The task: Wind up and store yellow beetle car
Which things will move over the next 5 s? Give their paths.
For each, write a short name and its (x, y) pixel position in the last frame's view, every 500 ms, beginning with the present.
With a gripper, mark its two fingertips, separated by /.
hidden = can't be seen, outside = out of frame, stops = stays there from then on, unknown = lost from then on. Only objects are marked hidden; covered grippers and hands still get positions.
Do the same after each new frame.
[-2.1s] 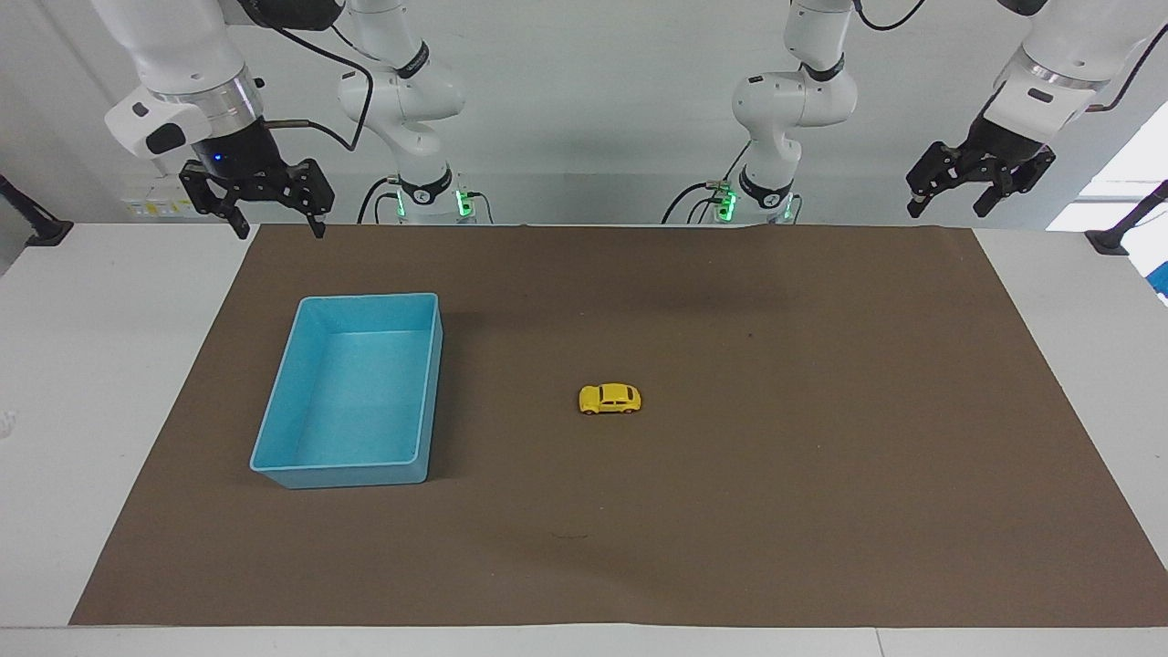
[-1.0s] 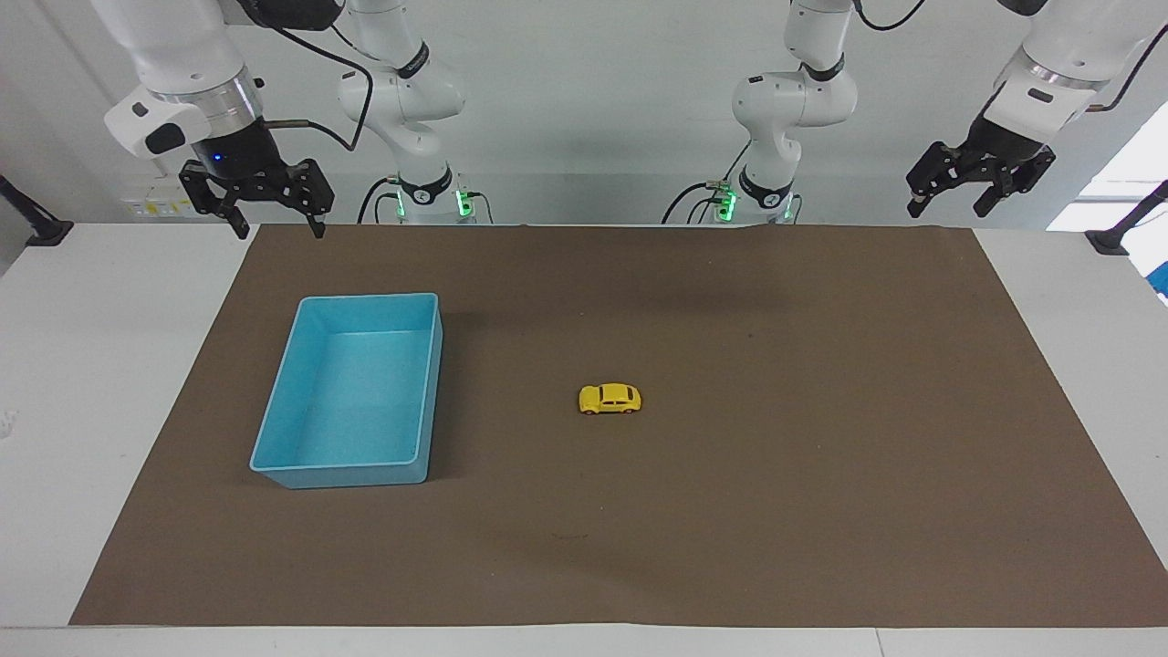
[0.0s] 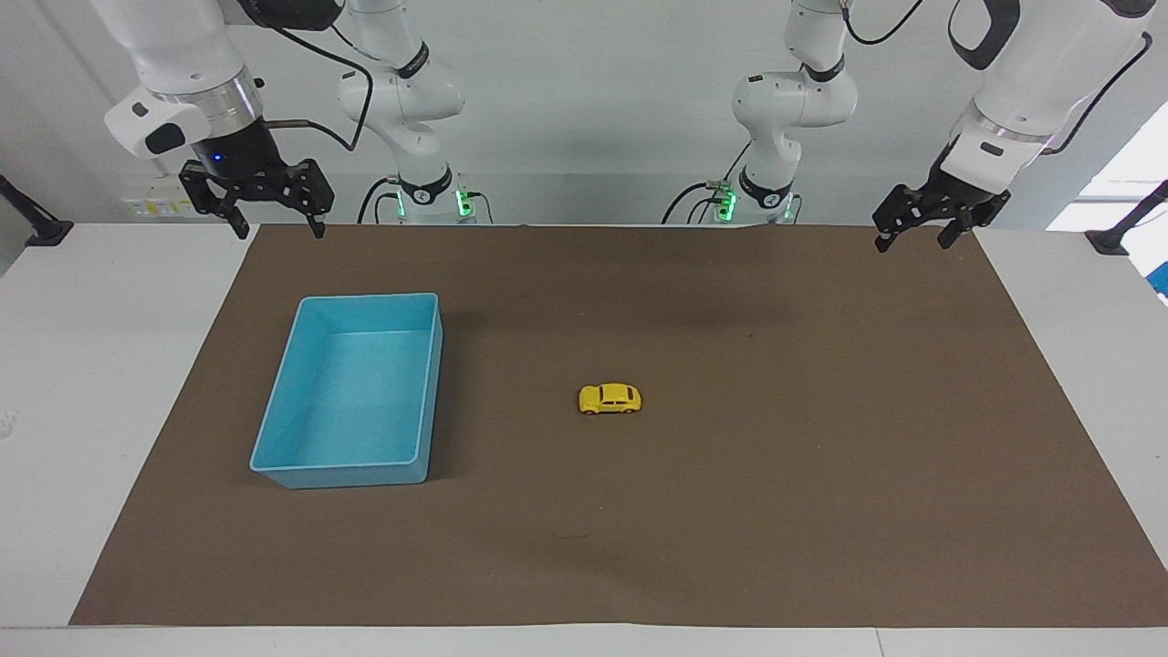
robot's left gripper: (881, 250)/(938, 245) (842, 300)/(887, 281) (827, 337)/(845, 300) (805, 377)/(788, 331) (729, 410)/(714, 363) (664, 414)/(654, 367) (628, 419)/(619, 374) (615, 417)/(608, 373) (615, 415)/(609, 375) (613, 408)/(610, 387) (626, 408)/(622, 387)

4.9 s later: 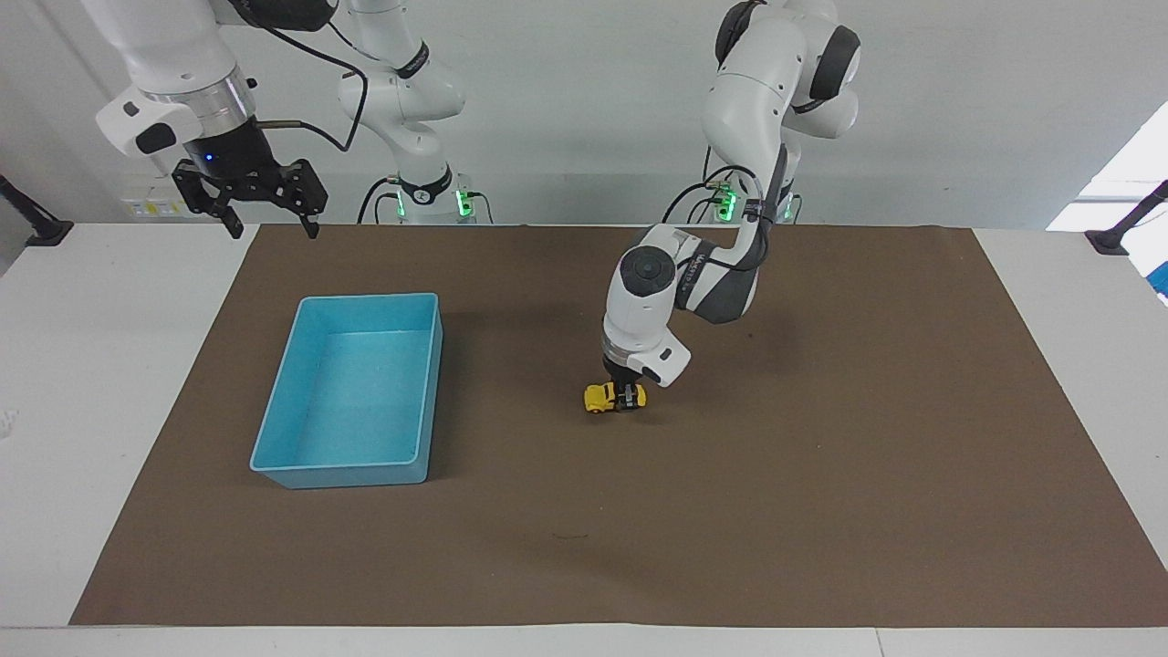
yellow beetle toy car: (615, 398) (631, 398) (665, 394) (687, 394) (703, 394) (699, 393) (585, 392) (494, 392) (474, 392) stops
robot's left gripper: (620, 408)/(616, 387) (644, 408)/(640, 387) (670, 405)/(667, 384) (691, 405)/(688, 384) (709, 405)/(705, 384) (725, 403)/(719, 369) (733, 401)/(724, 355) (756, 403)/(747, 357) (786, 404)/(783, 358) (838, 374)/(847, 333) (866, 346)/(896, 317)

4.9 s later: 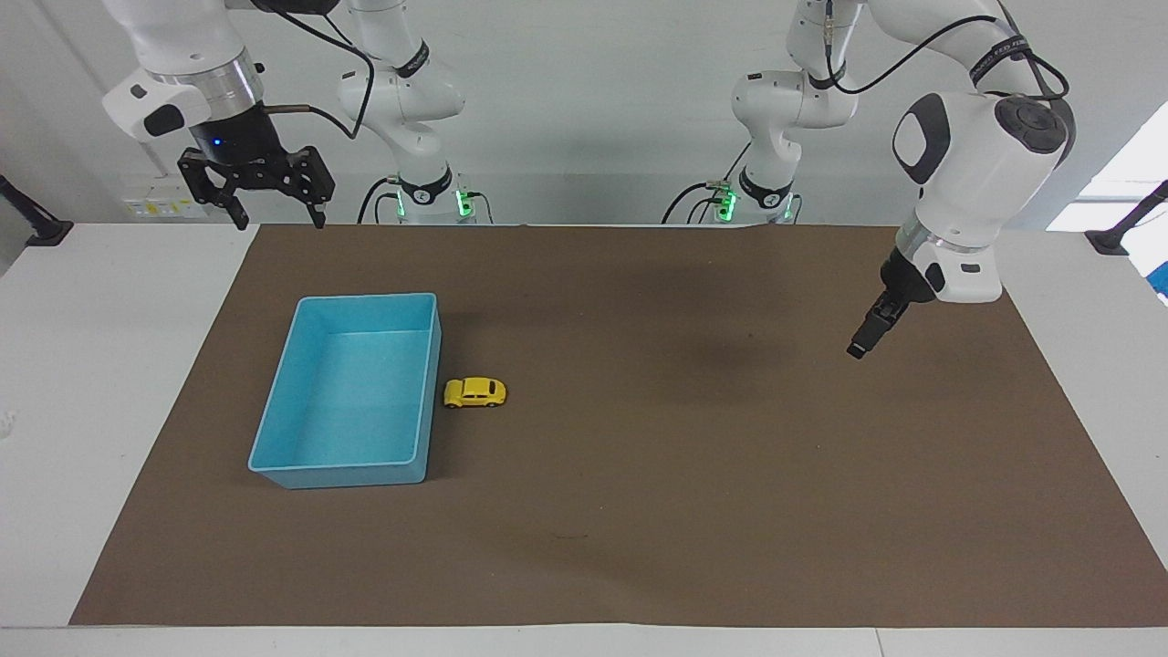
robot's left gripper: (857, 353)/(880, 320) (890, 320)/(934, 304) (913, 279)/(970, 273) (917, 255)/(978, 251) (914, 255)/(975, 251) (903, 250)/(964, 248) (906, 226)/(967, 226) (907, 215)/(968, 215) stops
robot's right gripper: (245, 226)/(317, 225) (253, 218)/(326, 210) (276, 244)/(340, 210) (376, 313)/(409, 265) (440, 370)/(453, 319) (452, 395)/(456, 345) (463, 412)/(466, 365) (471, 413)/(473, 369) (474, 413)/(475, 370) (479, 406)/(479, 379) (487, 403)/(487, 383)

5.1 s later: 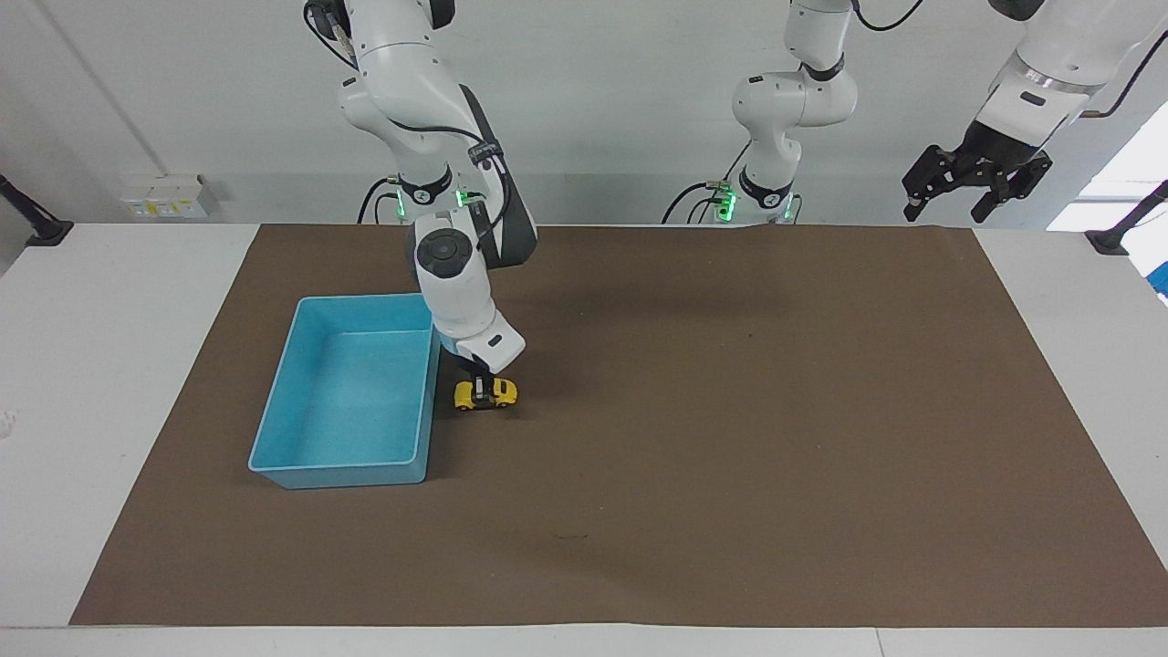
yellow beetle toy car: (485, 394) (496, 394) (495, 390) (465, 377) (382, 365) (352, 367) (357, 378) (364, 384) stops
robot's right gripper: (491, 403)/(491, 383) (503, 406)/(504, 385) (490, 393)/(493, 371) (420, 383)/(423, 359) (347, 374)/(351, 351) (356, 375)/(360, 353) (359, 386)/(363, 366) (366, 395)/(370, 375) (367, 395)/(370, 375) (365, 406)/(371, 366) (362, 405)/(368, 363)

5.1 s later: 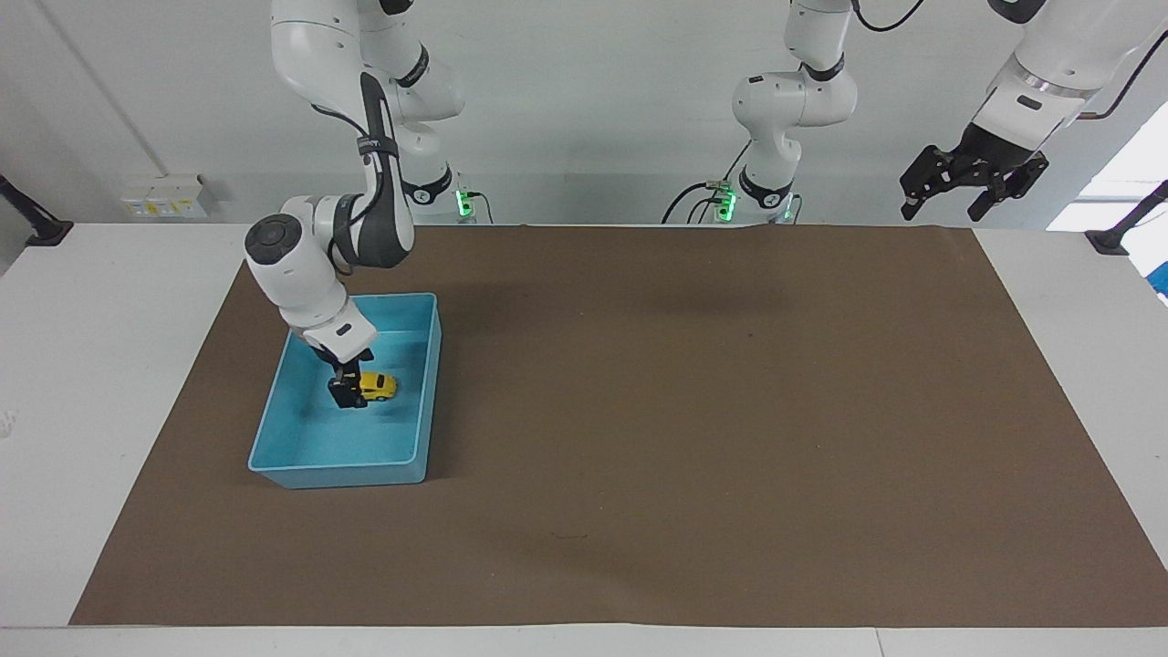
robot's right gripper: (361, 404)/(367, 361) (350, 390)/(358, 346) (345, 375)/(356, 329) (339, 362)/(354, 316) (328, 343)/(349, 297) (308, 314)/(341, 269) (282, 287)/(333, 248) (289, 262)/(357, 240) (295, 240)/(359, 238) (280, 233)/(344, 237) (281, 232)/(345, 237)

